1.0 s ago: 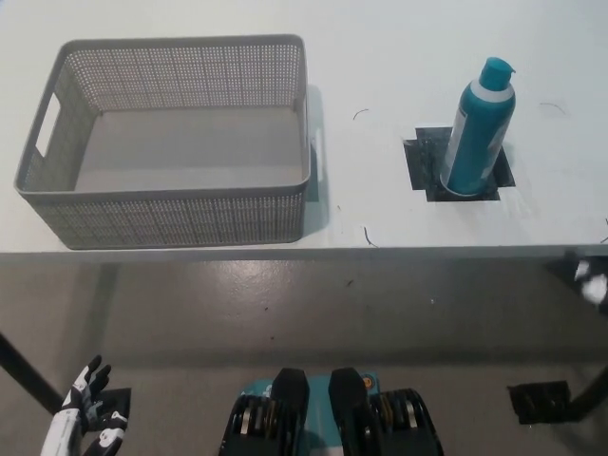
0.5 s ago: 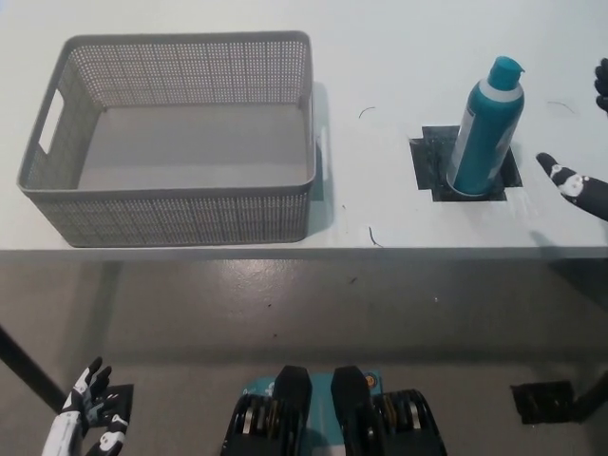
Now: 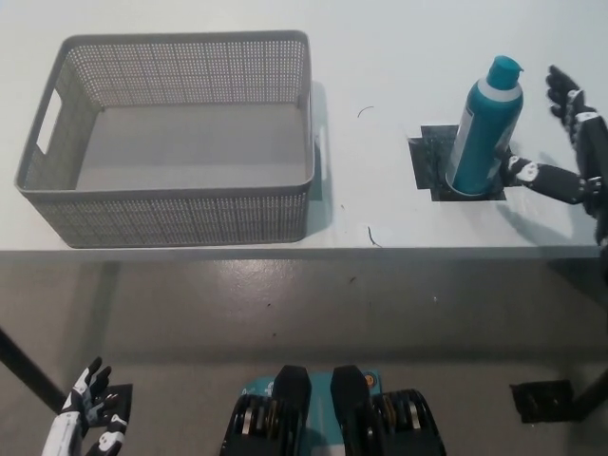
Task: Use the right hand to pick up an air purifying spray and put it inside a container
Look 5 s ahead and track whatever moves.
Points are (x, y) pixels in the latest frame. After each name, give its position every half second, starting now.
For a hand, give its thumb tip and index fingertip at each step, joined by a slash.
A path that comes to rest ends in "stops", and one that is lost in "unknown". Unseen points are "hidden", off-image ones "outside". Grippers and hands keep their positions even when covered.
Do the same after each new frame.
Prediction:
teal air purifying spray can: (486, 129) (485, 128) (489, 123) (503, 112) (498, 19) hidden (247, 72) (240, 103) (213, 151) (228, 142) (220, 144)
left robot hand: (119, 416)/(100, 358) (120, 418)/(99, 360) (116, 421)/(95, 362) (123, 419)/(104, 360) (127, 416)/(108, 358) (135, 404)/(117, 357) (135, 400)/(119, 351) (133, 399)/(119, 351) (134, 403)/(118, 355) (136, 404)/(119, 356) (138, 396)/(115, 353)
right robot hand: (500, 152)/(552, 68) (465, 143)/(513, 84) (459, 140)/(496, 101) (471, 120)/(511, 98) (472, 5)/(515, 0) outside (213, 92)/(255, 55) (219, 108)/(249, 42) (239, 44)/(274, 0) (347, 94)/(397, 0) (500, 410)/(548, 312)

